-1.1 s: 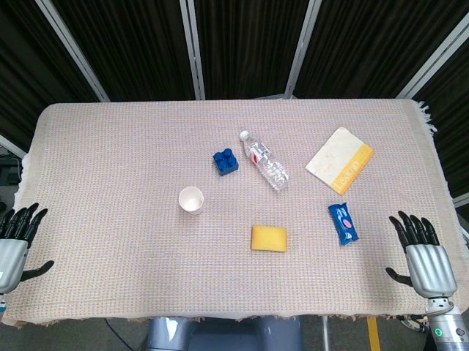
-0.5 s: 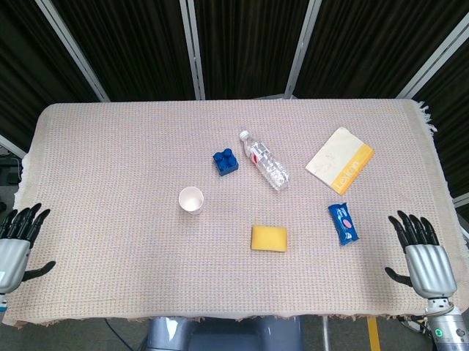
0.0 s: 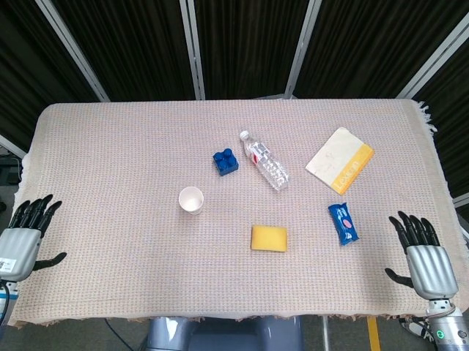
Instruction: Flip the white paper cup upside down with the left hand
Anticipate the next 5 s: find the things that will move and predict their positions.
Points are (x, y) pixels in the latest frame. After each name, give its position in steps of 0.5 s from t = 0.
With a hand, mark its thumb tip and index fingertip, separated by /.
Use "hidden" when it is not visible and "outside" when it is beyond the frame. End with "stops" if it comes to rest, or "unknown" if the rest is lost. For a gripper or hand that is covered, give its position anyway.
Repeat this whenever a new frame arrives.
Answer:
white paper cup: (191, 200) (191, 200) (191, 200) (191, 200) (191, 203) (197, 209) (184, 224) (168, 219) stops
left hand: (66, 254)/(62, 201) (110, 230)/(114, 193) (158, 219)/(165, 179) (182, 215)/(191, 179) (189, 217)/(196, 190) (199, 221)/(201, 196) (183, 233)/(182, 213) (169, 230)/(169, 189) (174, 231)/(180, 198) (176, 237)/(183, 209) (177, 234)/(186, 207)
right hand: (385, 269)/(389, 216) (384, 268)/(388, 216) (387, 267)/(395, 214) (391, 265)/(401, 212) (393, 264)/(404, 211) (391, 265)/(402, 211) (388, 265)/(397, 212) (385, 265)/(394, 212) (388, 264)/(398, 210) stops

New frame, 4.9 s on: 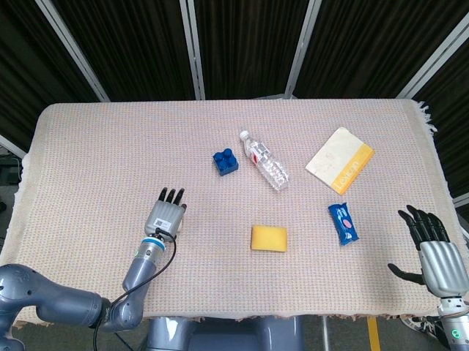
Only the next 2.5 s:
white paper cup: (168, 220) (175, 218) (179, 219) (178, 224) (172, 230) (170, 232)
left hand: (175, 235)/(185, 208) (183, 230)/(188, 206) (189, 226)/(188, 205) (187, 229)/(184, 208) (174, 236)/(168, 203) (135, 243)/(131, 198)

